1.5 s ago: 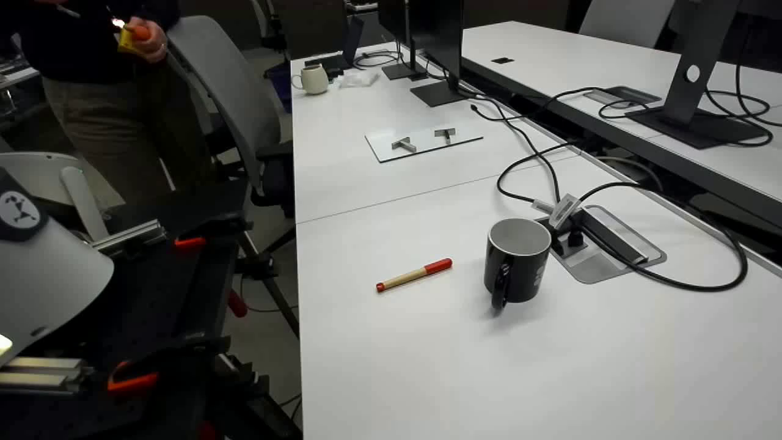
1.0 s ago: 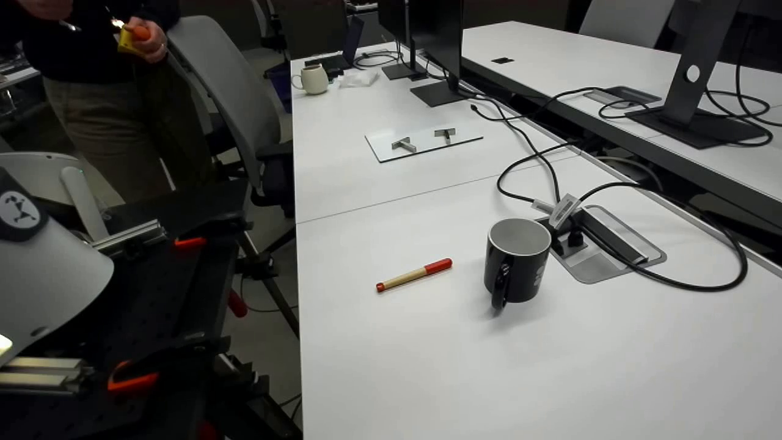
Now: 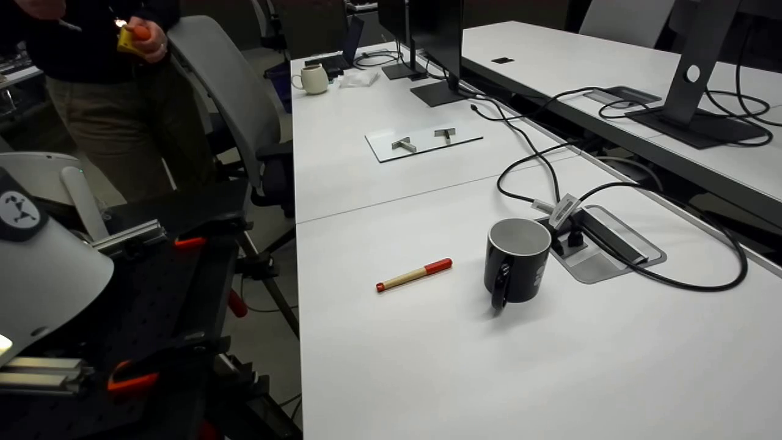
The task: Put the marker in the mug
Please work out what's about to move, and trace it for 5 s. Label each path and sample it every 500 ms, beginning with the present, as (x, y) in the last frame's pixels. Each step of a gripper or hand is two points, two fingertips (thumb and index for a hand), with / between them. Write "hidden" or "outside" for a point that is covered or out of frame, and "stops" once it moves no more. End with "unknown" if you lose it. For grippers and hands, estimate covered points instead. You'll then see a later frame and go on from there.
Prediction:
white VR controller: hidden hidden hidden hidden (93, 13) (88, 34) (85, 44) (81, 46) hidden hidden (34, 5)
hand on the left: (53, 0)/(64, 5) outside outside (88, 0)/(119, 1) (83, 8)/(121, 23) (89, 24)/(120, 48) (87, 35)/(118, 59) (83, 32)/(113, 53) (85, 7)/(111, 13) (62, 0)/(92, 10) (31, 0)/(67, 16)
gripper: outside outside outside outside outside outside outside outside outside (609, 16)/outside (568, 72)/(539, 45)

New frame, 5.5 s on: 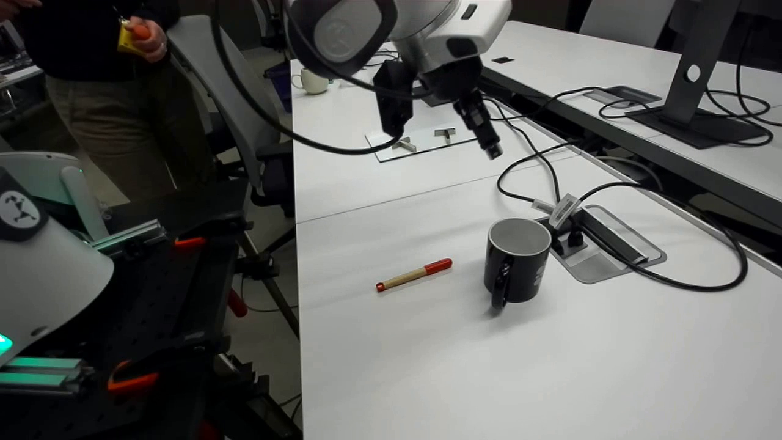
white VR controller: hidden (20, 5) (35, 20) (48, 19) (79, 9) (65, 21) (76, 27) (83, 30) (88, 35) (89, 43) (87, 44)
hand on the left: (12, 0)/(40, 4) (14, 1)/(40, 24) (31, 16)/(61, 45) (46, 12)/(80, 37) (74, 1)/(105, 18) (68, 8)/(96, 36) (80, 16)/(106, 44) (88, 19)/(113, 48) (92, 23)/(118, 52) (94, 34)/(118, 60) (92, 35)/(115, 61)
gripper: (496, 155)/(478, 125) (438, 196)/(427, 166) (424, 241)/(419, 208) (422, 229)/(415, 198) (425, 227)/(416, 197) (419, 241)/(403, 210) (411, 265)/(393, 233) (410, 269)/(389, 238) (421, 267)/(399, 236) (436, 266)/(413, 236) (435, 277)/(413, 247)

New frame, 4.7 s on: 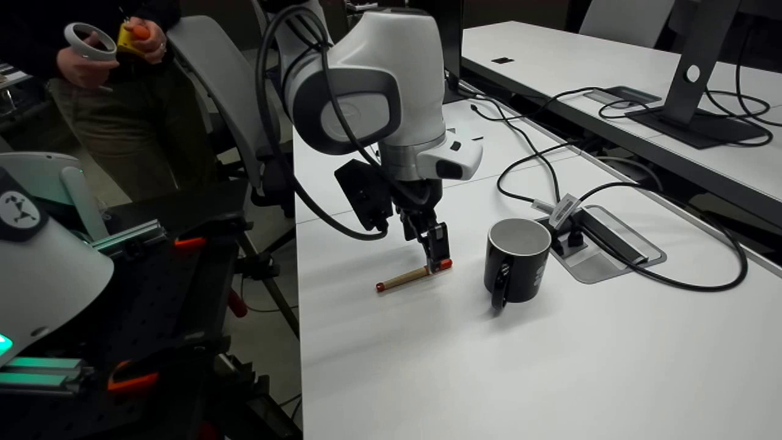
tan marker with red cap: (414, 275) (414, 273) (413, 271) (417, 267) (426, 256) (432, 237) (448, 220) (461, 214) (456, 208) (463, 200) (494, 154)
white VR controller: (89, 46) (86, 43) (84, 40) (77, 26) (68, 4) hidden hidden hidden hidden hidden hidden
hand on the left: (94, 38)/(117, 64) (91, 33)/(115, 59) (89, 28)/(112, 55) (78, 16)/(103, 36) (61, 0)/(85, 5) (61, 0)/(81, 3) (65, 0)/(86, 3) (68, 0)/(89, 2) (62, 0)/(81, 1) (51, 0)/(72, 2) (47, 0)/(73, 8)
gripper: (435, 270)/(413, 240) (435, 277)/(416, 251) (433, 271)/(425, 260) (436, 268)/(428, 259) (448, 256)/(440, 247) (449, 231)/(441, 223) (471, 218)/(464, 210) (483, 208)/(476, 201) (478, 201)/(472, 195) (479, 199)/(472, 194) (532, 118)/(523, 116)

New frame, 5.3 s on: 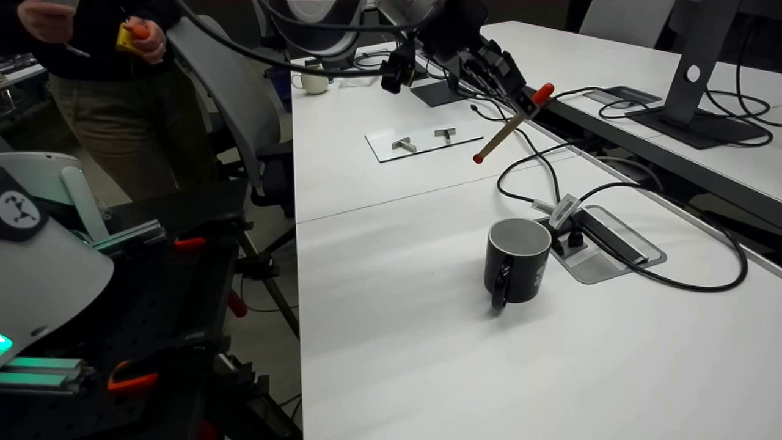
tan marker with red cap: (513, 125) (535, 73) (527, 53) (533, 42) (532, 59) (532, 68) (536, 100) (540, 134) (537, 162) (526, 161) (527, 158)
white VR controller: (57, 4) (53, 8) (39, 7) (24, 8) hidden (68, 1) (50, 3) (52, 8) (68, 11) (82, 16) (117, 12)
hand on the left: (46, 0)/(75, 11) (49, 0)/(76, 18) (36, 0)/(66, 16) (23, 0)/(49, 23) (71, 0)/(99, 1) (64, 0)/(94, 6) (45, 0)/(74, 10) (45, 1)/(72, 16) (58, 2)/(85, 20) (75, 8)/(103, 24) (109, 5)/(132, 21)
gripper: (534, 113)/(526, 110) (553, 60)/(546, 58) (539, 48)/(534, 43) (546, 33)/(543, 25) (545, 49)/(541, 43) (544, 60)/(541, 53) (549, 98)/(551, 87) (554, 130)/(560, 117) (547, 168)/(557, 154) (532, 162)/(543, 151) (533, 157)/(543, 146)

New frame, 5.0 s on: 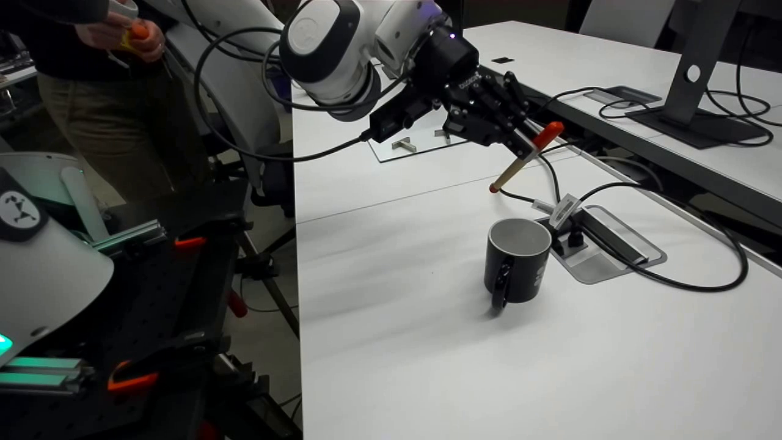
tan marker with red cap: (527, 158) (535, 162) (542, 175) (544, 184) (545, 192) (540, 225) (530, 249) stops
white VR controller: (117, 12) (128, 19) (121, 26) (118, 28) (117, 28) (116, 28) (117, 21) (119, 9) hidden hidden hidden
hand on the left: (109, 5)/(132, 21) (124, 9)/(147, 33) (126, 16)/(137, 41) (125, 19)/(134, 43) (125, 20)/(133, 43) (125, 20)/(133, 42) (125, 14)/(137, 35) (113, 1)/(141, 22) (94, 1)/(119, 13) (75, 0)/(98, 5) (62, 0)/(87, 3)
gripper: (533, 157)/(543, 146) (542, 161)/(552, 151) (550, 172)/(561, 162) (547, 189)/(559, 178) (548, 192)/(561, 181) (542, 202)/(566, 181) (525, 205)/(570, 168) (523, 181)/(559, 144) (521, 145)/(541, 113) (501, 120)/(501, 95) (491, 49)/(476, 34)

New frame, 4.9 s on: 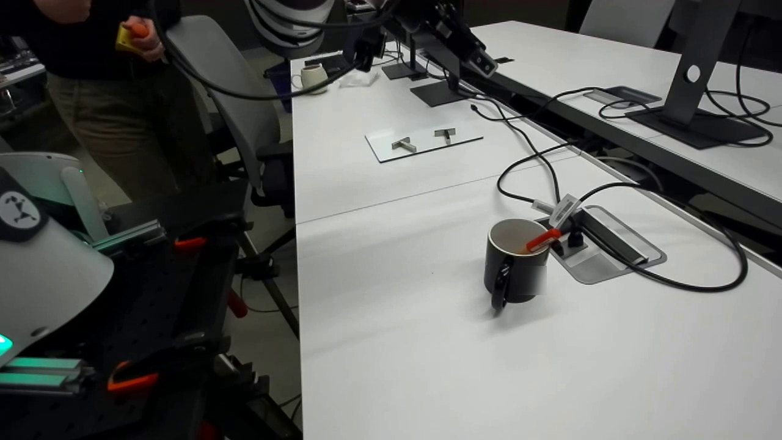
yellow and red emergency stop button: (133, 38) (133, 38) (133, 38) (133, 38) (133, 38) (133, 38) (133, 38) (134, 42) (131, 66) (129, 90) (90, 120)
hand on the left: (67, 0)/(89, 2) (47, 1)/(79, 5) (32, 1)/(71, 8) (28, 2)/(67, 12) (21, 2)/(59, 13) (28, 1)/(67, 12) (37, 0)/(75, 8) (43, 0)/(78, 2) outside outside outside
hand on the right: (131, 20)/(132, 43) (132, 20)/(133, 43) (132, 20)/(133, 43) (132, 20)/(133, 43) (132, 20)/(133, 43) (132, 20)/(133, 43) (132, 19)/(134, 43) (132, 23)/(136, 47) (128, 48)/(136, 71) (123, 72)/(137, 94) (89, 111)/(106, 120)
gripper: (493, 71)/(481, 54) outside outside outside outside outside outside (494, 26)/outside (493, 49)/(474, 17) stops

